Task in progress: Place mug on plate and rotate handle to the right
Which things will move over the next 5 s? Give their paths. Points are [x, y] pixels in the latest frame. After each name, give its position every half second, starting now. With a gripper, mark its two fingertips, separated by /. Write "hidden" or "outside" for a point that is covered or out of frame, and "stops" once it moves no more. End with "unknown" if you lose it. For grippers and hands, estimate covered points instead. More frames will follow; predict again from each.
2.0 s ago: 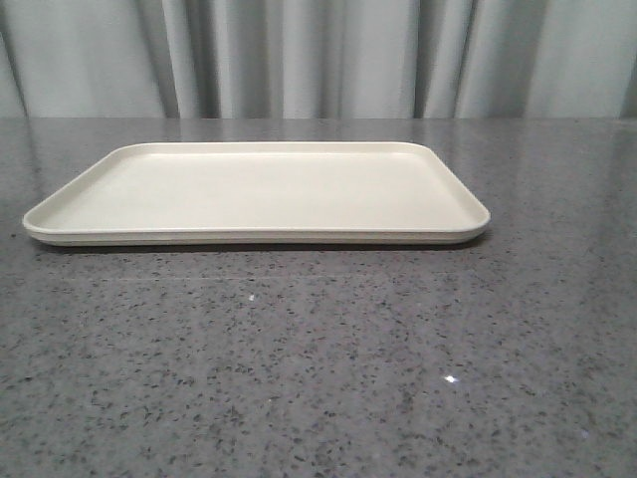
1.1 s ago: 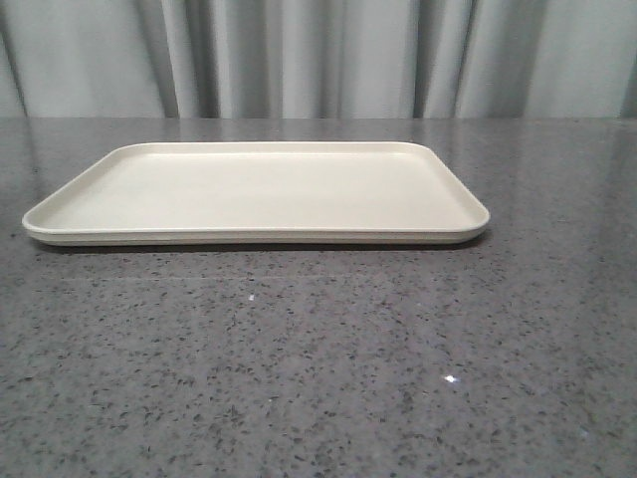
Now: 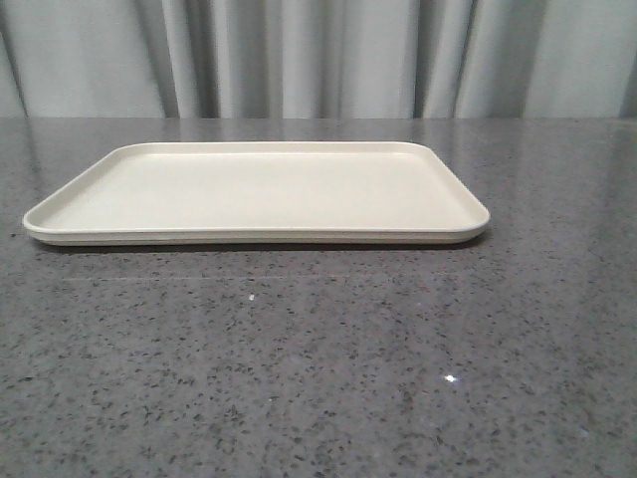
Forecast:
white smiley mug with black handle: hidden hidden hidden hidden hidden hidden [152, 5] [202, 62] [251, 119] [267, 138] [270, 143]
left gripper: outside outside outside outside outside outside outside outside [235, 114]/[219, 108] [240, 98]/[220, 92] [253, 58]/[223, 55]

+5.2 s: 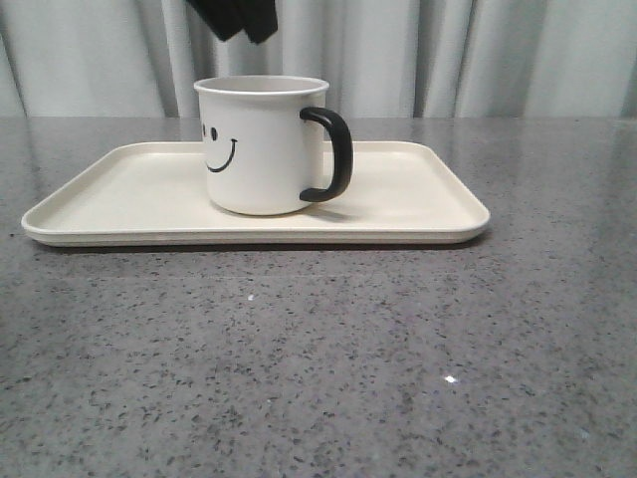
white smiley mug with black handle: [271, 144] [271, 144] [271, 144] [271, 144] [271, 144] [271, 144] [271, 144] [271, 144] [271, 144] [272, 142] [278, 114]
right gripper: outside outside outside outside outside outside outside [272, 36]/[327, 59] [278, 78]/[330, 92] [287, 107]/[329, 116] [311, 104]/[328, 109]

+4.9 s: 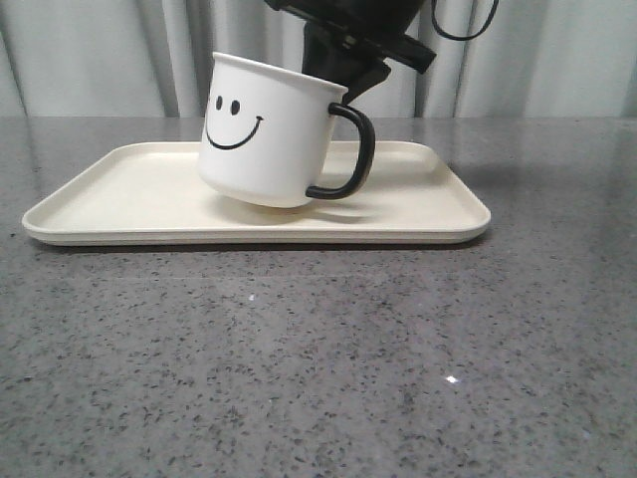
white smiley mug with black handle: [278, 132] [278, 38] [278, 16] [283, 53] [287, 88] [287, 120] [288, 139] [287, 139] [283, 142] [280, 145] [279, 146]
right gripper: [311, 104]/[328, 109] outside outside [285, 36]/[300, 37] [283, 59]/[298, 59] [283, 94]/[298, 94] [284, 114]/[299, 112] [283, 114]/[298, 112] [278, 114]/[297, 109] [271, 112]/[298, 103] [265, 79]/[291, 67]

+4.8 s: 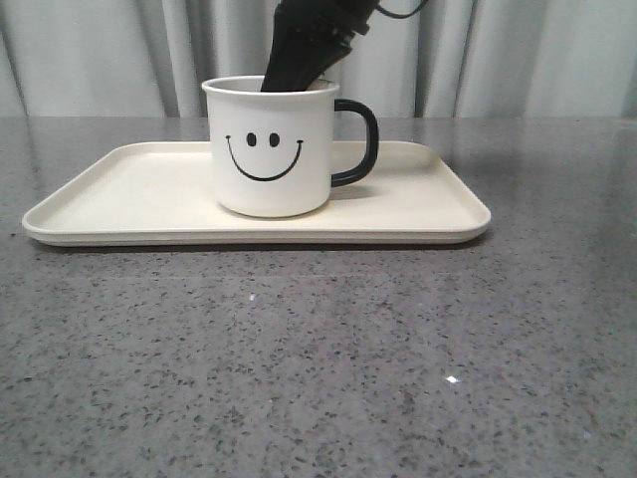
right gripper: [269, 110]/[297, 100] [259, 33]/[283, 18] outside outside outside outside outside outside outside outside outside

